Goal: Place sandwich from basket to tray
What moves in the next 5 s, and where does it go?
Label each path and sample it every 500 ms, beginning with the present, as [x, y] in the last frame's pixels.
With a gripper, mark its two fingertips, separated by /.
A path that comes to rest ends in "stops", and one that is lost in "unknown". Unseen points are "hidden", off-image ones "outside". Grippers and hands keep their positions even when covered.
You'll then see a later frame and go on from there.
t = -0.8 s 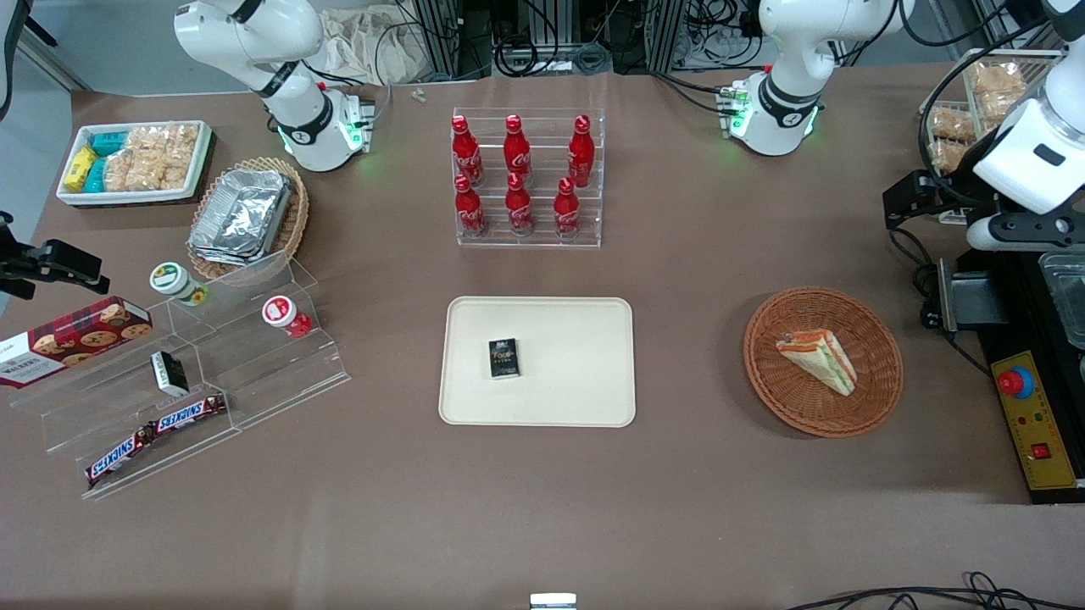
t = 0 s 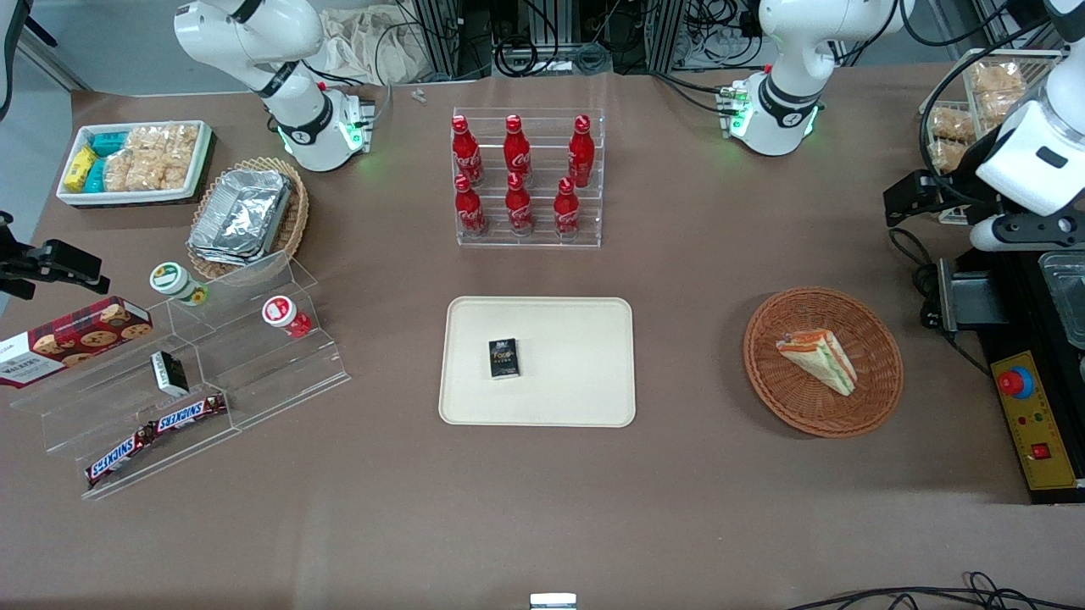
triangular sandwich: [820, 359] [820, 359] [820, 359] [820, 359] [820, 359] [820, 359] [820, 359] [820, 359] [823, 360] [841, 345] [801, 332]
gripper: [889, 231]/[961, 229] [890, 236]/[958, 228] [874, 265]/[934, 249] [860, 297]/[911, 274] [847, 324]/[889, 297] [822, 354]/[853, 322] [810, 369]/[836, 335] [805, 368]/[826, 340] [813, 361]/[819, 352] [833, 340]/[838, 334] [794, 320]/[802, 316]

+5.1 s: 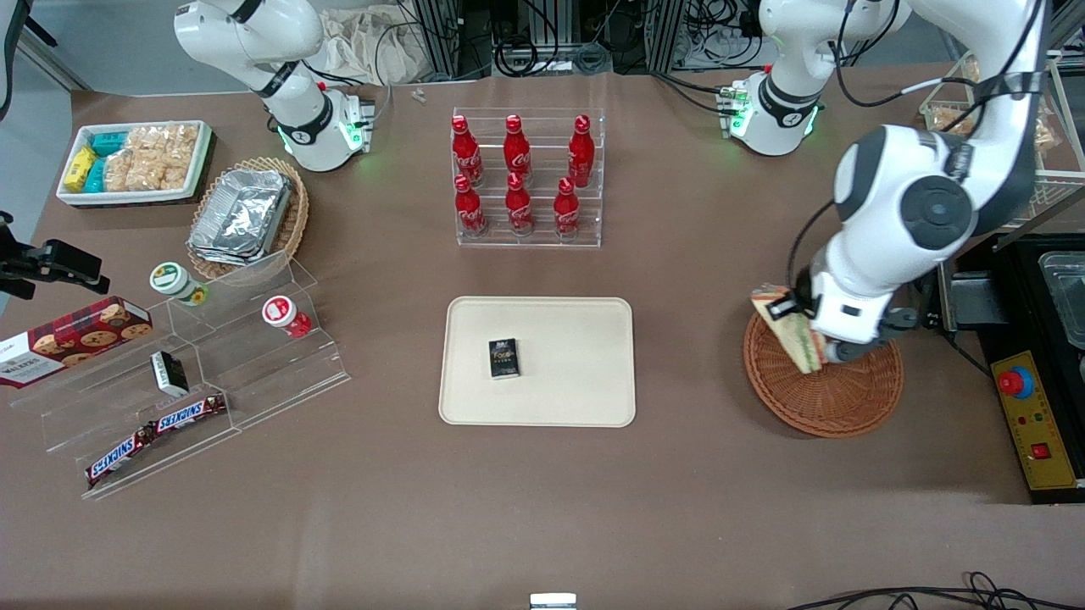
triangular sandwich: [793, 330] [736, 340] [679, 350] [622, 359] [615, 364] stops
gripper: [783, 318]/[791, 314] [697, 317]/[706, 316] [641, 328]/[649, 329] [619, 339]/[627, 340] [609, 350]/[617, 351] [599, 348]/[621, 350] [595, 355]/[642, 355] [651, 345]/[706, 341] [725, 324]/[786, 319] [811, 273]/[877, 266] [873, 221]/[942, 211]

